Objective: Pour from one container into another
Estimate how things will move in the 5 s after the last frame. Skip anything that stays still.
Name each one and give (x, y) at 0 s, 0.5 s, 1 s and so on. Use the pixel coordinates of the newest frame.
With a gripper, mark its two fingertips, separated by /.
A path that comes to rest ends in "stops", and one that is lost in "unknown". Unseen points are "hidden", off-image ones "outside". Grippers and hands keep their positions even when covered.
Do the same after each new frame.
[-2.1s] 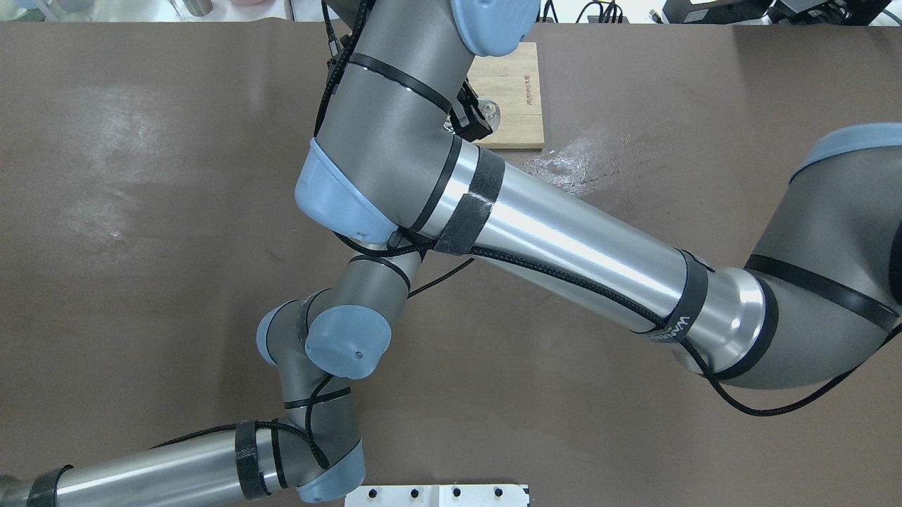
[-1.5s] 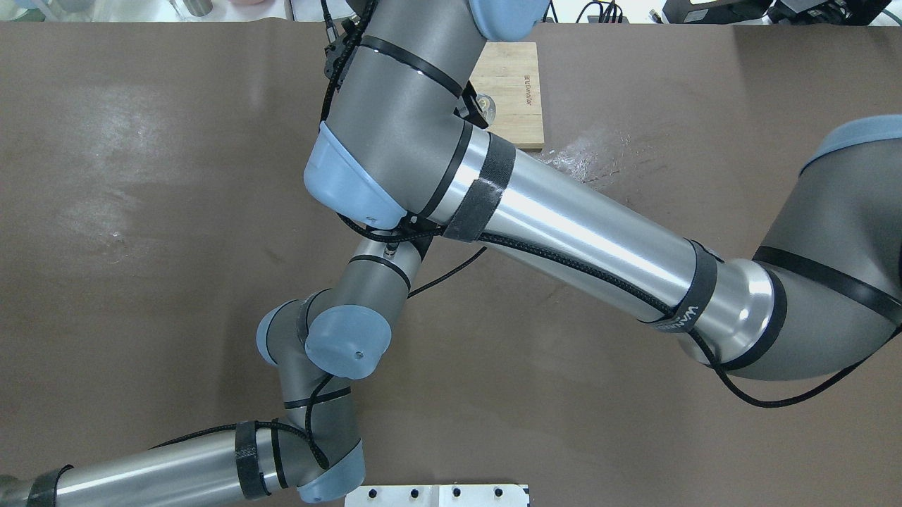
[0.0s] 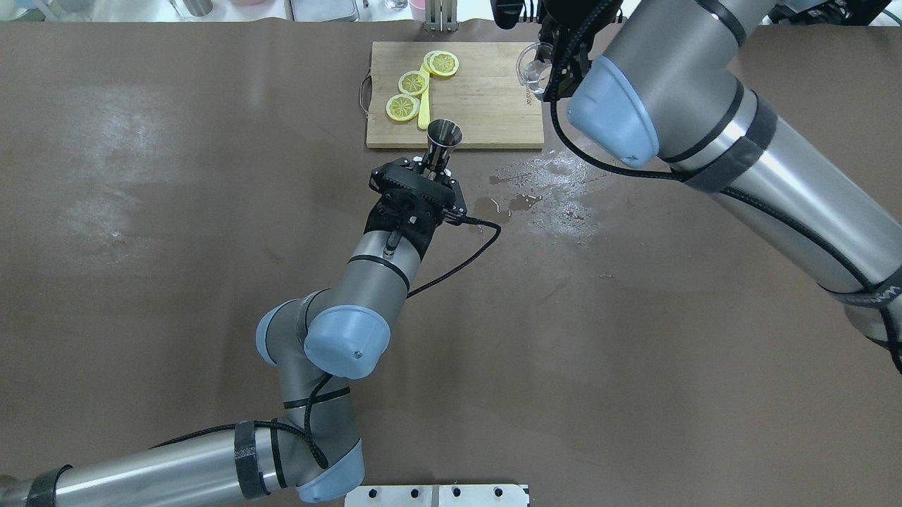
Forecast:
steel double-cone jigger: (440, 151) (417, 139) (392, 126) (330, 96) (269, 66) (190, 74) (107, 88) (50, 116) (36, 169) (22, 222) (24, 249)
small clear glass cup: (536, 66) (595, 97) (653, 128) (682, 150) (712, 171) (701, 199) (682, 227) (671, 246) stops
robot's left gripper: (432, 152)/(445, 158) (416, 150)/(428, 156) (390, 125)/(403, 131) (323, 72)/(336, 78) (266, 59)/(279, 66) (208, 72)/(221, 78) (122, 80)/(136, 84) (45, 113)/(59, 114) (17, 184)/(30, 182) (12, 223)/(26, 221) (19, 248)/(33, 246)
robot's right gripper: (548, 98)/(540, 66) (600, 124)/(599, 93) (645, 146)/(650, 117) (676, 162)/(685, 137) (704, 184)/(714, 162) (694, 213)/(702, 191) (667, 251)/(672, 229) (666, 257)/(670, 235) (665, 261)/(669, 239) stops

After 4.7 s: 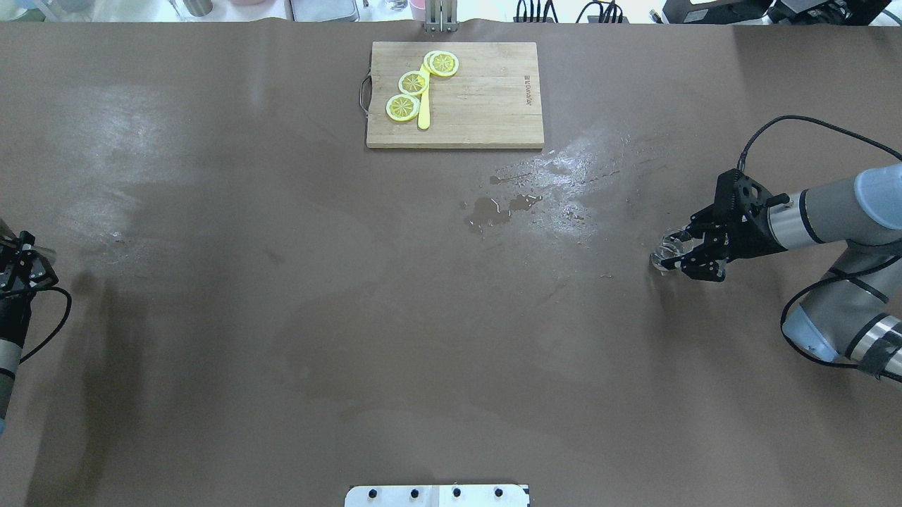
steel double-cone jigger: (17, 244) (29, 253) (40, 262) stops
robot's left gripper: (14, 237)/(27, 235) (26, 252)/(39, 251) (39, 257)/(52, 255) (42, 257)/(55, 256) (42, 259)/(58, 256) (30, 268)/(80, 262) (5, 262)/(65, 256) outside/(49, 260) (48, 282)/(105, 280) (125, 299)/(181, 294) (135, 249)/(192, 242)
robot's right gripper: (662, 263)/(667, 240) (661, 267)/(668, 231) (660, 266)/(668, 225) (659, 258)/(667, 216) (676, 237)/(685, 195) (729, 160)/(746, 119) (798, 94)/(830, 63) (862, 77)/outside outside outside outside

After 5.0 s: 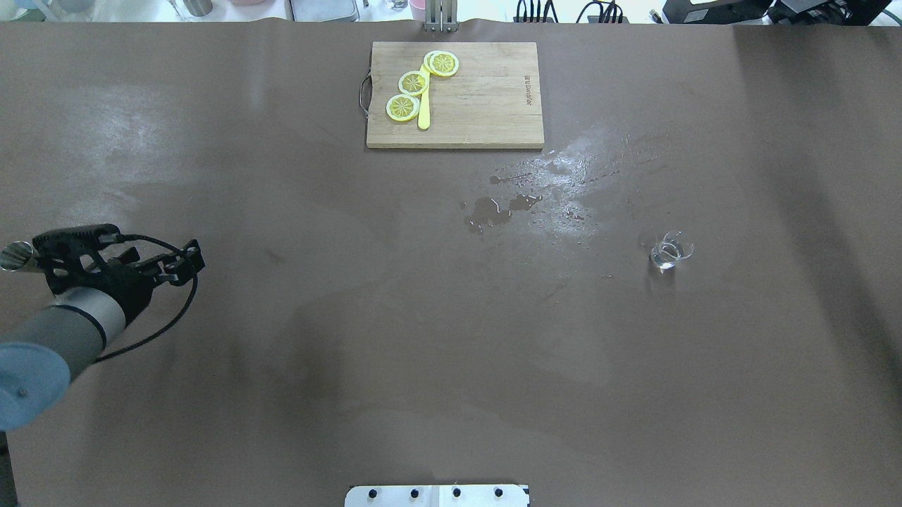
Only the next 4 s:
robot's left gripper: (138, 252)/(194, 245) (40, 196)/(98, 186) outside outside outside outside outside outside outside

